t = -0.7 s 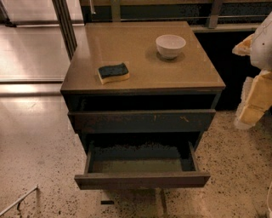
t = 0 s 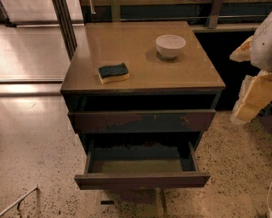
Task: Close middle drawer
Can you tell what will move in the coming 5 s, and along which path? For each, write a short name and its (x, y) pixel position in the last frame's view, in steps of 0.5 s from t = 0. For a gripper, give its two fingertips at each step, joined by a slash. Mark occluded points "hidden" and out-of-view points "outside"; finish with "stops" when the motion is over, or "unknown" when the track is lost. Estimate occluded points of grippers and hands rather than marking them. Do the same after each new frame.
robot gripper: (231, 57)/(236, 122) (216, 98)/(219, 132) (202, 138)/(203, 141) (191, 166)/(192, 169) (190, 173)/(191, 176) (190, 189)/(191, 192) (190, 205)/(191, 208) (188, 210)/(188, 213) (186, 209)/(187, 212) (184, 205)/(184, 208) (179, 196)/(179, 200)

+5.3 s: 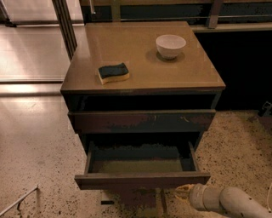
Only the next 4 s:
dark grey drawer: (142, 164) (142, 164) (142, 163) (141, 159) (141, 155) (141, 151) (141, 148) stops
robot gripper: (176, 191)/(176, 194) (172, 186)/(172, 189) (170, 181)/(170, 184) (168, 174)/(168, 177) (165, 167)/(165, 170) (163, 161)/(163, 164) (161, 156)/(161, 159) (160, 156)/(160, 159) (162, 164)/(162, 166)

